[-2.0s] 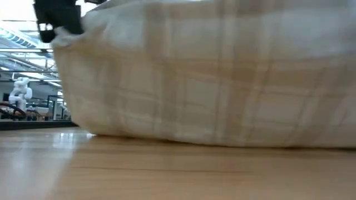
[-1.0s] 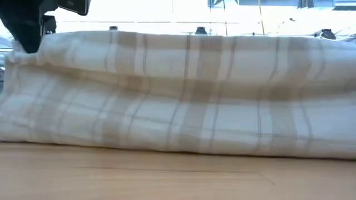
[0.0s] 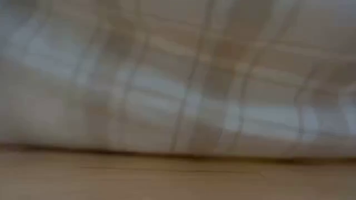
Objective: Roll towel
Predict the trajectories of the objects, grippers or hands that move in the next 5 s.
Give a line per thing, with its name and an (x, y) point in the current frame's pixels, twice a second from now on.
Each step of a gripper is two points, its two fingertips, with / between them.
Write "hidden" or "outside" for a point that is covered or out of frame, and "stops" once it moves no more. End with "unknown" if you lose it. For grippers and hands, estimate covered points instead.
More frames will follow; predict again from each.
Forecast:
cream plaid towel: (180, 78) (175, 108) (165, 110) (156, 108) (151, 108) (148, 111) (145, 114) (144, 116) (140, 116) stops
robot's left gripper: outside (27, 71)/(26, 69) outside outside outside outside outside (6, 63)/(8, 61) (15, 68)/(17, 66) stops
robot's right gripper: outside (349, 76)/(349, 76) (297, 87)/(297, 87) (279, 94)/(279, 94) (278, 107)/(278, 107) (277, 112)/(277, 112) (272, 114)/(272, 114) (265, 111)/(270, 113) (288, 86)/(295, 88) (288, 109)/(295, 119) (280, 115)/(281, 119)

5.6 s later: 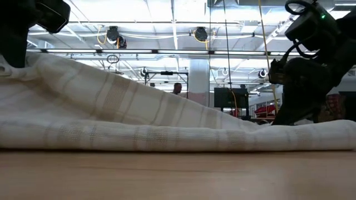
cream plaid towel: (139, 117) (137, 115) (136, 113) (135, 113) (134, 111) (125, 109) (113, 112) (107, 114) (109, 114) (116, 113) (122, 112)
robot's left gripper: (16, 70)/(18, 68) (23, 41)/(25, 39) (16, 53)/(17, 51) (19, 56)/(20, 55) (25, 53)/(26, 52) (42, 54)/(43, 52) (41, 67)/(43, 66) (53, 70)/(55, 69) (43, 73)/(45, 72) (44, 73)/(46, 72) (49, 66)/(50, 65)
robot's right gripper: (273, 127)/(273, 127) (263, 114)/(263, 114) (271, 118)/(271, 118) (278, 123)/(278, 124) (264, 106)/(264, 106) (262, 110)/(262, 110) (252, 105)/(253, 105) (259, 103)/(263, 106) (241, 89)/(243, 94) (191, 105)/(191, 105) (238, 148)/(238, 148)

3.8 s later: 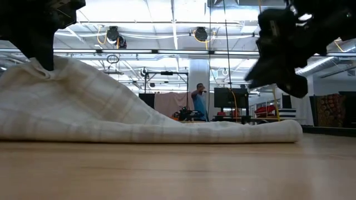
cream plaid towel: (107, 114) (113, 114) (120, 113) (127, 116) (135, 124) (174, 134) (174, 134) (174, 134) (174, 134) (170, 133) (155, 130)
robot's left gripper: (47, 71)/(49, 70) (44, 73)/(45, 72) (42, 72)/(44, 71) (61, 66)/(63, 65) (62, 89)/(64, 89) (34, 95)/(50, 94) (26, 47)/(46, 41) (53, 92)/(61, 88) (63, 115)/(68, 112) (63, 125)/(64, 124) (46, 98)/(47, 98)
robot's right gripper: (245, 81)/(248, 87) (211, 96)/(211, 96) (205, 136)/(205, 136) (282, 144)/(282, 144) (272, 98)/(272, 98) (281, 91)/(281, 91) (293, 89)/(293, 89) (288, 84)/(288, 84) (288, 84)/(288, 84) (288, 84)/(288, 84) (282, 85)/(282, 85)

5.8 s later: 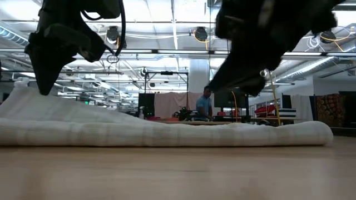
cream plaid towel: (139, 127) (134, 128) (152, 133) (157, 134) (148, 132) (138, 129) (132, 128) (147, 132) (153, 134) stops
robot's left gripper: (44, 93)/(44, 93) (35, 94)/(35, 94) (22, 91)/(23, 92) (16, 118)/(18, 118) (25, 110)/(27, 108) (5, 115)/(6, 115) (97, 91)/(97, 91) (136, 81)/(136, 81) (62, 91)/(61, 91) (67, 73)/(65, 73) (92, 66)/(92, 66)
robot's right gripper: (208, 91)/(208, 91) (200, 140)/(200, 140) (202, 141)/(202, 141) (236, 94)/(236, 94) (230, 128)/(230, 128) (221, 101)/(221, 101) (214, 86)/(214, 86) (214, 90)/(214, 90) (193, 100)/(193, 100) (210, 108)/(210, 108) (247, 121)/(247, 121)

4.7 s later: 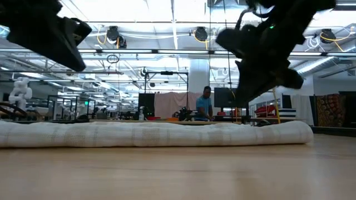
cream plaid towel: (153, 134) (153, 134) (119, 132) (117, 132) (117, 132) (104, 130) (115, 130) (115, 130) (124, 133) (160, 136) (182, 138)
robot's left gripper: (83, 68)/(83, 68) (93, 66)/(92, 66) (106, 67)/(106, 67) (114, 69)/(113, 69) (118, 65)/(118, 65) (122, 62)/(122, 61) (92, 90)/(92, 90) (66, 127)/(66, 127) (66, 128)/(65, 128) (104, 137)/(104, 136) (80, 143)/(79, 143)
robot's right gripper: (237, 107)/(237, 107) (246, 132)/(246, 132) (221, 129)/(221, 129) (226, 108)/(226, 108) (234, 129)/(234, 129) (207, 128)/(207, 128) (209, 98)/(209, 98) (205, 90)/(205, 90) (222, 78)/(222, 78) (237, 70)/(237, 70) (270, 77)/(270, 77)

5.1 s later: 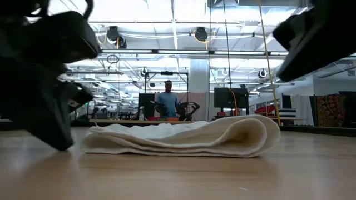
cream plaid towel: (186, 138) (186, 138) (186, 138) (186, 138) (186, 138) (186, 138) (187, 138) (193, 138) (206, 138) (209, 138) (197, 139)
robot's left gripper: (61, 147)/(59, 147) (80, 103)/(64, 101) (140, 46)/(110, 57) (117, 51)/(72, 61) (90, 92)/(37, 115) (129, 94)/(70, 129) (140, 114)/(90, 148) (131, 146)/(103, 163) (128, 151)/(127, 152) (131, 147)/(130, 148) (131, 143)/(131, 143)
robot's right gripper: (282, 79)/(282, 79) (306, 80)/(300, 80) (312, 108)/(281, 97) (291, 91)/(259, 79) (311, 117)/(266, 95) (303, 139)/(258, 109) (298, 138)/(256, 110) (298, 138)/(256, 110) (305, 145)/(261, 114) (284, 159)/(254, 129) (262, 145)/(255, 138)

